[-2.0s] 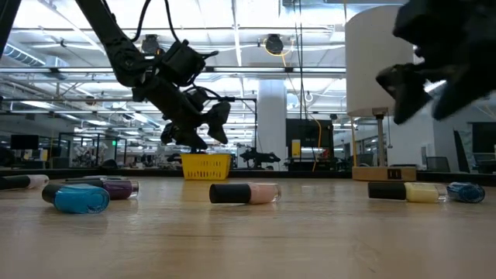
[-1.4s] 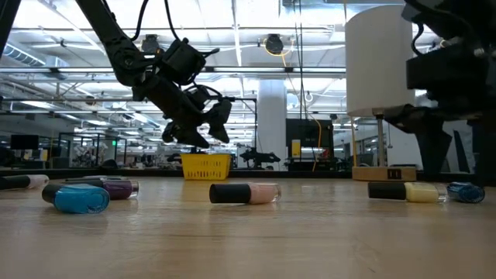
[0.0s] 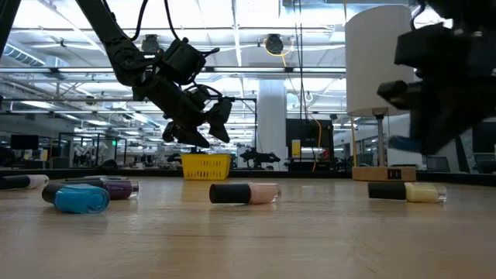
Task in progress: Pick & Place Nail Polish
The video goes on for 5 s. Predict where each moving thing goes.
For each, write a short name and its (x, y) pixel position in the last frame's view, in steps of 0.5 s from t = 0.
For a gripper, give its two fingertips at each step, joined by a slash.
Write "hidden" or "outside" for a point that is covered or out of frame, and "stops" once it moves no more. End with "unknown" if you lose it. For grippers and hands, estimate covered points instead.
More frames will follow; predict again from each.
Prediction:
dark blue nail polish bottle: (409, 145) (338, 100) (331, 67) (333, 44) stops
robot's left gripper: (211, 146)/(229, 141) (235, 121)/(251, 114) (278, 58)/(286, 45) (301, 40)/(311, 23) (330, 39)/(342, 20) (333, 40)/(345, 21) (333, 38)/(345, 18) (334, 36)/(340, 25) (335, 36)/(340, 25) (334, 41)/(343, 24) (333, 42)/(342, 25)
robot's right gripper: (417, 150)/(410, 149) (339, 109)/(339, 108) (327, 67)/(326, 69) (330, 47)/(327, 50) stops

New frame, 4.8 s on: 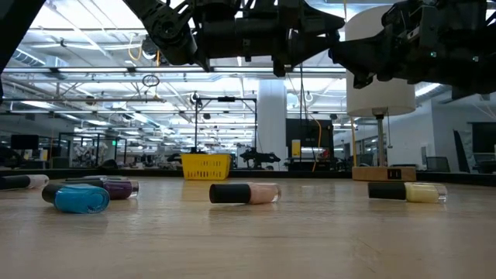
dark blue nail polish bottle: (334, 43) (334, 43) (334, 42) (334, 43) (334, 43) (305, 56) (235, 105) (212, 131) hidden hidden hidden
robot's left gripper: (334, 40)/(343, 23) (333, 41)/(342, 25) (333, 39)/(342, 22) (333, 37)/(341, 24) (334, 34)/(338, 28) (305, 50)/(309, 47) (235, 104)/(240, 101) (214, 127)/(219, 125) (203, 137)/(218, 131) (206, 136)/(222, 131) (209, 135)/(225, 130)
robot's right gripper: (329, 49)/(327, 52) (329, 49)/(327, 52) (329, 48)/(327, 51) (329, 48)/(327, 51) (329, 48)/(326, 53) (329, 70)/(321, 84) (329, 76)/(322, 89) (326, 78)/(321, 90) (327, 79)/(321, 92) (351, 102)/(337, 111) (391, 162)/(368, 168)

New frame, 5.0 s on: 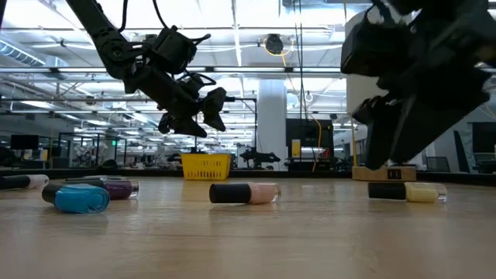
pale yellow nail polish bottle: (407, 191) (405, 191) (401, 191) (366, 134) (331, 78) (316, 48) (318, 49) (318, 53) (306, 63) (252, 87) (214, 126)
robot's left gripper: (209, 135)/(225, 130) (209, 135)/(225, 130) (209, 135)/(225, 130) (217, 134)/(232, 127) (256, 88)/(263, 78) (313, 57)/(323, 45) (327, 63)/(337, 50) (331, 58)/(334, 53) (319, 72)/(322, 68) (259, 89)/(264, 86) (213, 143)/(218, 140)
robot's right gripper: (391, 162)/(368, 168) (397, 203)/(376, 203) (385, 205)/(379, 205) (334, 141)/(332, 140) (302, 39)/(302, 41) (306, 30)/(305, 33) (308, 27)/(307, 30) (307, 30)/(306, 33) (313, 25)/(308, 40) (334, 23)/(332, 40) (339, 29)/(337, 43)

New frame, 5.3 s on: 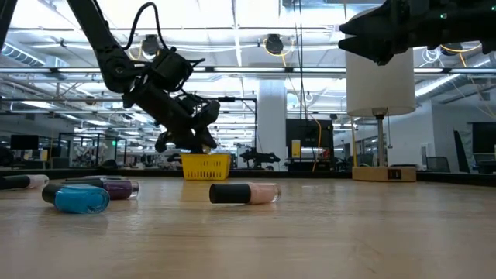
robot's left gripper: (210, 150)/(215, 147) (204, 153)/(223, 143) (219, 138)/(236, 123) (245, 70)/(249, 49) (192, 91)/(193, 78) (227, 99)/(226, 92) (223, 104)/(224, 98) stops
robot's right gripper: (339, 29)/(337, 44) (339, 37)/(335, 51) (311, 102)/(291, 114) (295, 143)/(265, 156) (325, 114)/(305, 122) (332, 79)/(328, 84) (340, 29)/(335, 41) (348, 28)/(343, 43) (350, 23)/(345, 39) (363, 25)/(356, 41) (364, 24)/(357, 41)

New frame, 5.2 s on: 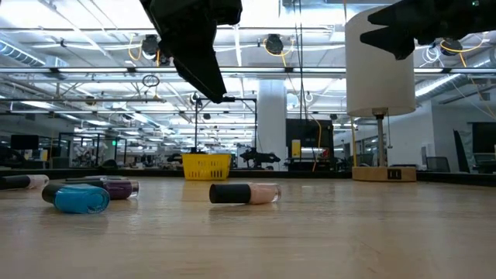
pink nail polish bottle: (245, 193) (245, 193) (245, 193) (245, 193) (245, 193) (245, 193) (245, 193) (245, 193) (245, 192) hidden (273, 22)
robot's left gripper: (224, 104)/(225, 97) (223, 104)/(225, 97) (223, 104)/(225, 97) (189, 118)/(190, 113) (201, 157)/(206, 150) (218, 183)/(234, 186) (223, 197)/(240, 205) (207, 211)/(219, 222) (205, 218)/(206, 221) (248, 59)/(250, 58) (271, 39)/(271, 36)
robot's right gripper: (368, 20)/(359, 38) (371, 24)/(362, 41) (371, 23)/(362, 41) (371, 23)/(362, 41) (369, 13)/(360, 33) (366, 12)/(357, 33) (360, 11)/(353, 33) (359, 13)/(352, 35) (359, 14)/(352, 35) (359, 16)/(352, 37) (350, 33)/(344, 55)

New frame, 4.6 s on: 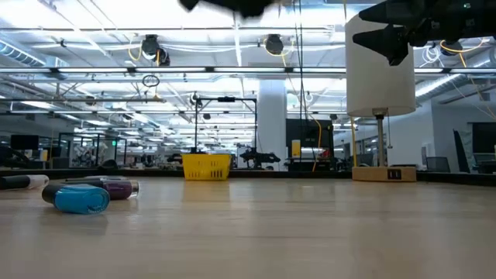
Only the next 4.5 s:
pink nail polish bottle: hidden (270, 27) (261, 46) (259, 52) (259, 49) (260, 42) (260, 38) (261, 41) (261, 44) (258, 47)
robot's left gripper: (266, 14)/(267, 11) (269, 44)/(268, 41) (262, 58)/(262, 57) (261, 64)/(260, 63) (264, 54)/(263, 52) (264, 51)/(264, 49) (264, 67)/(263, 59) (266, 56)/(264, 45) (267, 54)/(266, 50) (261, 56)/(262, 54)
robot's right gripper: (359, 16)/(352, 38) (342, 35)/(337, 57) (298, 37)/(298, 57) (258, 28)/(262, 46) (256, 35)/(261, 51) (258, 33)/(258, 40) (257, 30)/(257, 37) (256, 36)/(257, 43) (256, 36)/(257, 43) (259, 36)/(262, 49)

